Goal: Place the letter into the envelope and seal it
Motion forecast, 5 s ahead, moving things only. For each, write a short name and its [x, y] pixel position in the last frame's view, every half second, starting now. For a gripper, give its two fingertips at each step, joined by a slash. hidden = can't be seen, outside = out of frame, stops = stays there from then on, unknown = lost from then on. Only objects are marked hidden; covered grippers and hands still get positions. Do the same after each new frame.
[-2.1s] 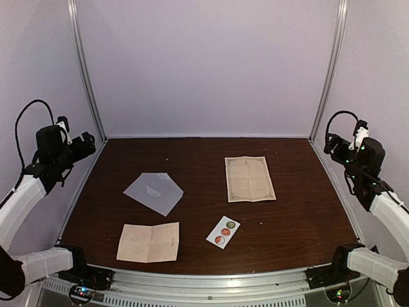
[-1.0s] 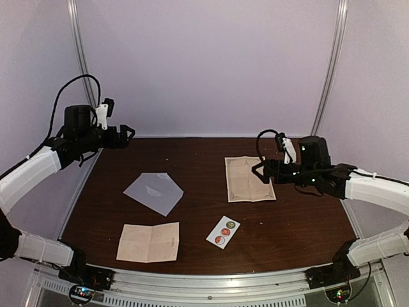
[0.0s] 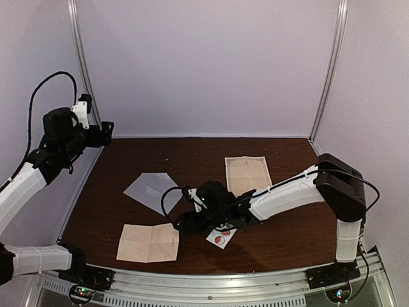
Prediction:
cream letter paper: [149, 242] [149, 242] [157, 228] [205, 172] [218, 167] [209, 182] [210, 183] [204, 179] [199, 175] [196, 176] [194, 179]
robot's left gripper: [88, 124]/[113, 125] [89, 124]/[114, 125] [90, 127]/[115, 129] [125, 106]/[146, 110] [166, 134]/[178, 144] [193, 159]/[198, 172] [196, 170]/[198, 175] [195, 166]/[195, 166] [191, 156]/[191, 156] [193, 159]/[193, 160] [193, 161]/[193, 161]
robot's right gripper: [174, 226]/[192, 221] [167, 230]/[178, 226] [175, 221]/[175, 221] [235, 145]/[235, 145] [226, 154]/[226, 154] [226, 162]/[226, 162] [225, 162]/[225, 162] [225, 155]/[237, 140] [231, 136]/[248, 124] [208, 167]/[216, 155] [202, 173]/[204, 168]

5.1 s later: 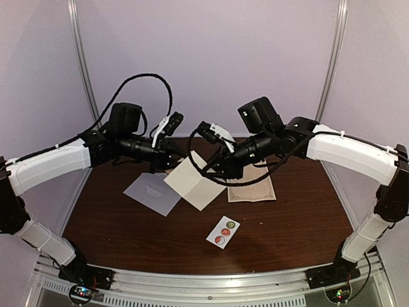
cream letter paper: [194, 179] [197, 174] [197, 177] [194, 180] [191, 166] [188, 143] [186, 147] [196, 146] [212, 145] [204, 150] [199, 152]
robot's left gripper: [193, 161]/[193, 161] [186, 149]/[188, 162] [181, 140]/[182, 155] [189, 158]/[188, 160] [185, 149]/[185, 149] [173, 125]/[173, 125] [171, 127]/[171, 128] [171, 125]/[171, 126] [159, 118]/[168, 124] [183, 143]/[187, 148] [189, 148]/[192, 153]
robot's right gripper: [202, 174]/[203, 170] [203, 171]/[203, 171] [203, 172]/[203, 172] [200, 178]/[200, 178] [206, 172]/[216, 158] [220, 149]/[229, 140] [202, 144]/[205, 140] [202, 144]/[202, 144] [221, 137]/[221, 137] [210, 144]/[210, 144] [197, 148]/[197, 148]

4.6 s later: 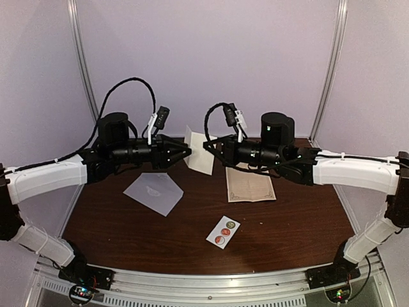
cream letter paper: [199, 152] [199, 153] [198, 155] [197, 157] [197, 157] [197, 160] [198, 161] [199, 161] [198, 157] [199, 149] [201, 143]
robot's right gripper: [204, 145]/[204, 145] [195, 148]/[195, 148] [195, 151]/[195, 151] [194, 154]/[194, 154] [196, 153]/[196, 153] [198, 153]/[198, 153] [199, 153]/[199, 153] [200, 151]/[204, 148] [202, 153]/[211, 144] [199, 152]/[199, 152] [203, 140]/[204, 140]

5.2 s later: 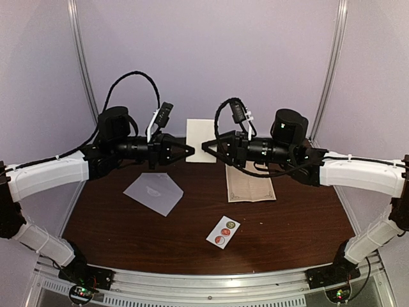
cream letter paper: [201, 141] [201, 139] [202, 138] [208, 137] [236, 136] [246, 152] [244, 156] [244, 158] [246, 157] [250, 155] [249, 162]
lavender envelope: [155, 193] [155, 193] [155, 193] [155, 193] [155, 193] [155, 193] [156, 193] [162, 193] [179, 197] [192, 203] [191, 202]
robot's left gripper: [194, 151]/[194, 151] [194, 148]/[194, 153] [194, 150]/[194, 150] [194, 147]/[195, 154] [169, 159]/[186, 161] [165, 174]/[185, 169] [168, 182]/[187, 178] [176, 186]/[194, 183] [195, 204]/[213, 204] [205, 215]/[224, 216] [185, 168]/[205, 170]
robot's right gripper: [203, 145]/[205, 142] [205, 150]/[205, 150] [205, 144]/[207, 142] [209, 128]/[209, 128] [242, 131]/[242, 131] [250, 146]/[250, 146] [247, 150]/[247, 150] [246, 153]/[246, 153] [248, 151]/[248, 151] [253, 149]/[253, 149] [253, 155]/[253, 155]

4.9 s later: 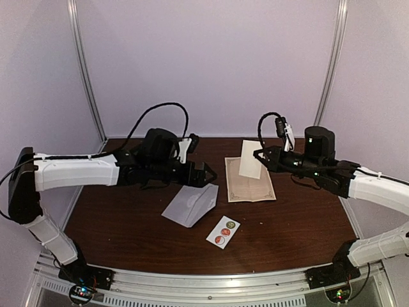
cream letter paper: [251, 159] [239, 176] [224, 184] [217, 197] [214, 201] [212, 202] [210, 202] [208, 202] [205, 200] stops
lavender envelope: [191, 202] [191, 202] [191, 202] [191, 202] [193, 204] [198, 207] [199, 207] [199, 207] [200, 207] stops
robot's left gripper: [195, 174]/[215, 176] [178, 182]/[192, 183] [177, 188]/[189, 190] [176, 191]/[189, 194] [179, 194]/[189, 195] [180, 207]/[189, 208] [176, 192]/[187, 192] [176, 193]/[187, 193] [180, 194]/[189, 194] stops
robot's right gripper: [255, 153]/[255, 153] [241, 171]/[241, 171] [225, 179]/[225, 179] [219, 193]/[219, 193] [217, 198]/[217, 198] [216, 199]/[216, 199] [213, 198]/[213, 198] [212, 198]/[212, 198] [208, 196]/[208, 196] [205, 194]/[208, 195] [213, 190]/[223, 192]

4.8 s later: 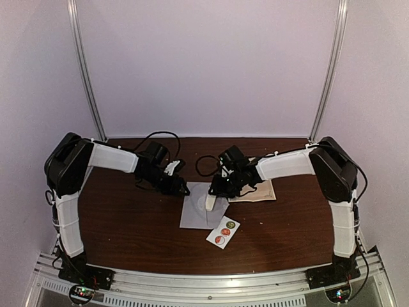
cream letter paper: [206, 198] [206, 198] [206, 199] [205, 199] [203, 199] [202, 199] [201, 199] [201, 199] [200, 199] stops
robot's left gripper: [181, 194]/[189, 194] [182, 189]/[190, 189] [183, 191]/[190, 191] [184, 191]/[191, 191] [185, 191]/[192, 191] [184, 191]/[192, 191] [181, 198]/[189, 197] [183, 201]/[191, 202] stops
robot's right gripper: [210, 192]/[218, 194] [214, 188]/[222, 189] [215, 193]/[220, 194] [213, 193]/[216, 194] [206, 191]/[209, 192] [203, 191]/[209, 192] [206, 197]/[214, 198] [204, 203]/[212, 204] [204, 204]/[212, 205] [200, 204]/[207, 205] [198, 204]/[205, 205]

